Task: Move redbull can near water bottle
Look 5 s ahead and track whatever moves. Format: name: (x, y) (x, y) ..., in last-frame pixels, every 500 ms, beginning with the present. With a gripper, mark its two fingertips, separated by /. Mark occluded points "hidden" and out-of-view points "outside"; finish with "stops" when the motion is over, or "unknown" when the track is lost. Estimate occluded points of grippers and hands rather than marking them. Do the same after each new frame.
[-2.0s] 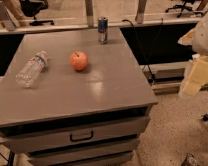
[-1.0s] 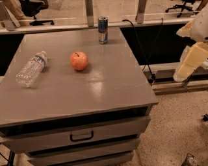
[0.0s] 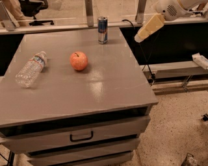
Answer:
robot gripper: (137, 40)/(154, 7) (132, 38)/(149, 7) (128, 36)/(145, 6) (121, 33)/(140, 8) (115, 31)/(135, 10) (109, 30)/(130, 12) (105, 30)/(126, 14) (101, 32)/(121, 16) (99, 32)/(118, 16) (98, 32)/(117, 16) (97, 31)/(115, 15)

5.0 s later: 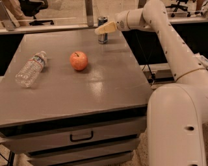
blue and silver Red Bull can: (103, 30) (103, 30) (103, 30) (102, 29) (101, 24) (95, 20) (89, 17) (77, 21) (69, 26) (63, 32) (59, 40)
robot gripper: (97, 31)/(115, 15) (96, 31)/(110, 17) (97, 29)/(103, 19) (98, 25)/(100, 20) (97, 20)/(99, 14) (90, 17)/(92, 11) (84, 13)/(86, 7) (72, 17)/(74, 10) (63, 22)/(65, 15) (57, 28)/(59, 21) (53, 35)/(54, 28)

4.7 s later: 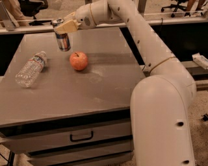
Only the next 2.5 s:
blue and silver Red Bull can: (61, 35) (57, 42) (54, 46) (52, 48) (51, 51) (51, 52)
robot gripper: (56, 30)/(58, 24) (51, 37)/(53, 31) (48, 42)/(50, 34) (46, 44)/(48, 37) (46, 47)/(47, 39) (47, 52)/(49, 35)

